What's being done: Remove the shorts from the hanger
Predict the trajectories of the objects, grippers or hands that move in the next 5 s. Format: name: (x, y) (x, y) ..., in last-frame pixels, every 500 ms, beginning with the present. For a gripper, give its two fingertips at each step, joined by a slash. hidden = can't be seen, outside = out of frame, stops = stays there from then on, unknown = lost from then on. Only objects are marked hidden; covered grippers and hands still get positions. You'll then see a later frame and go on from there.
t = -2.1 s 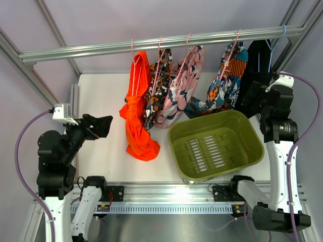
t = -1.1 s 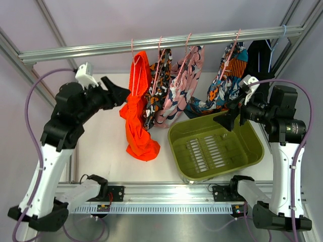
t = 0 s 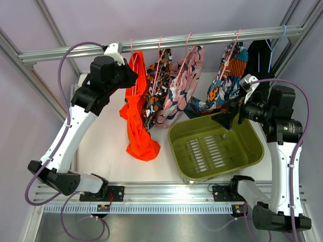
orange shorts: (138, 110) (133, 112) (127, 120) (122, 135) (121, 145) (120, 143) (121, 138) (124, 137) (128, 145) (132, 142) (131, 145)
pink wire hanger: (134, 73) (129, 77) (121, 90) (113, 110) (110, 118) (109, 117) (107, 115) (101, 109) (91, 105) (92, 110) (95, 108)
black and orange camouflage shorts: (157, 89) (156, 93) (154, 98) (152, 101) (152, 105) (152, 105) (152, 106) (152, 106) (153, 106) (154, 104) (150, 102)
robot's left gripper: (136, 75)/(136, 75) (126, 72)/(126, 72) (122, 93)/(122, 93) (112, 115)/(112, 115) (109, 121)/(109, 121) (109, 121)/(109, 121) (107, 124)/(107, 124) (105, 125)/(105, 125) (99, 110)/(99, 110) (96, 116)/(97, 116) (101, 108)/(101, 108)
robot's right gripper: (212, 117)/(223, 105) (211, 118)/(220, 104) (189, 128)/(192, 112) (127, 99)/(140, 87) (117, 101)/(130, 93) (123, 99)/(123, 99) (130, 77)/(130, 77) (128, 71)/(128, 71) (127, 95)/(127, 94) (128, 97)/(129, 94) (144, 132)/(141, 112)

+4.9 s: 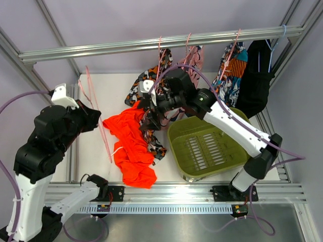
orange shorts: (131, 145) (131, 145) (131, 145) (131, 145) (131, 145) (131, 145) (131, 145) (131, 145) (132, 147) (129, 144) (154, 139)
pink wire hanger: (96, 112) (90, 92) (82, 85) (74, 81) (67, 87) (65, 87) (63, 87) (65, 87) (67, 87) (64, 87) (67, 87)
robot's left gripper: (100, 112)/(100, 112) (92, 87)/(92, 87) (81, 79)/(81, 78) (72, 75)/(72, 75) (74, 88)/(80, 81) (61, 98)/(75, 84) (55, 140)/(72, 124) (52, 146)/(72, 131) (51, 147)/(72, 132) (47, 146)/(69, 131) (56, 141)/(75, 128)
robot's right gripper: (139, 128)/(137, 108) (161, 137)/(158, 116) (166, 142)/(163, 122) (169, 145)/(167, 124) (170, 145)/(167, 125) (157, 151)/(151, 130) (121, 162)/(123, 143) (129, 166)/(134, 149) (133, 164)/(134, 164) (129, 133)/(129, 133) (157, 93)/(157, 91)

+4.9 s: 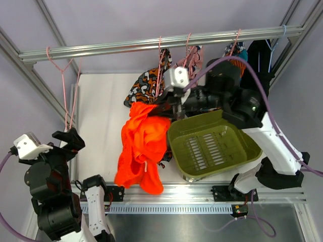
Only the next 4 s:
orange shorts: (143, 146) (184, 119) (208, 119) (206, 139) (204, 148) stops
robot's left gripper: (52, 142)/(72, 127) (61, 137)/(79, 124) (78, 127)/(94, 119) (94, 124)/(106, 118) (98, 124)/(108, 117) (115, 128)/(127, 123) (113, 127)/(129, 125) (113, 121)/(129, 121) (112, 121)/(129, 121)
robot's right gripper: (145, 111)/(145, 110) (202, 76)/(203, 75) (225, 93)/(225, 92) (203, 130)/(204, 128) (194, 140)/(199, 126) (189, 135)/(195, 121) (195, 113)/(211, 105) (207, 103)/(226, 101) (209, 102)/(229, 100)

